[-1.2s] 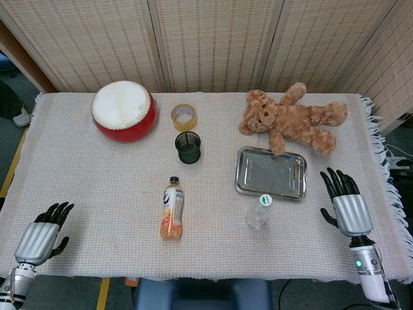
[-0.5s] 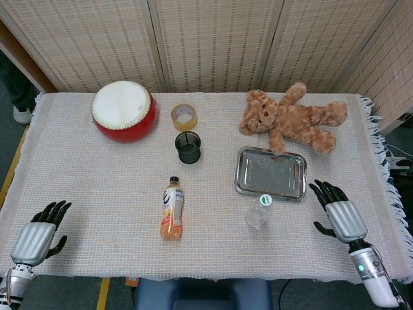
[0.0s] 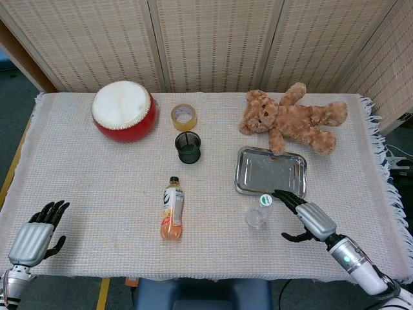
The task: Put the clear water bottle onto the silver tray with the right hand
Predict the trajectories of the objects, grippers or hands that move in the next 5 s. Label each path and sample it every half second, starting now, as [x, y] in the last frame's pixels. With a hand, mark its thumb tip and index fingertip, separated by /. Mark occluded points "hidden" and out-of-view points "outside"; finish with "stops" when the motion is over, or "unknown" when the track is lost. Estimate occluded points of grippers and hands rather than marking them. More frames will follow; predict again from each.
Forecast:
clear water bottle: [259, 212] [260, 213] [260, 207] [268, 188] [257, 199] [266, 188] [270, 184] [266, 189] [255, 195] [255, 194] [267, 187]
right robot hand: [282, 234]/[272, 194] [265, 221]/[260, 198] [266, 217]/[259, 194] [275, 199]/[269, 175] [263, 209]/[256, 186] [271, 199]/[266, 175] [276, 196]/[269, 173] [271, 200]/[266, 177] [263, 209]/[254, 182] [263, 207]/[254, 182] [272, 198]/[267, 175]

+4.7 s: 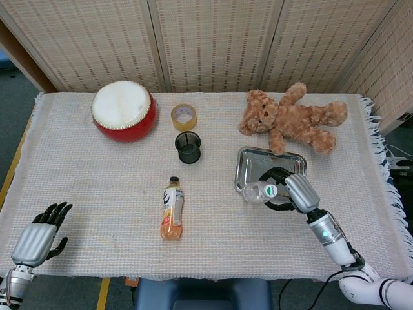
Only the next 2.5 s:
clear water bottle: [259, 192] [271, 184] [285, 171] [281, 167] stops
right robot hand: [265, 203]/[259, 180] [277, 195]/[273, 171] [289, 181]/[288, 160] [290, 180]/[294, 151] [294, 186]/[296, 150] [308, 204]/[305, 168]

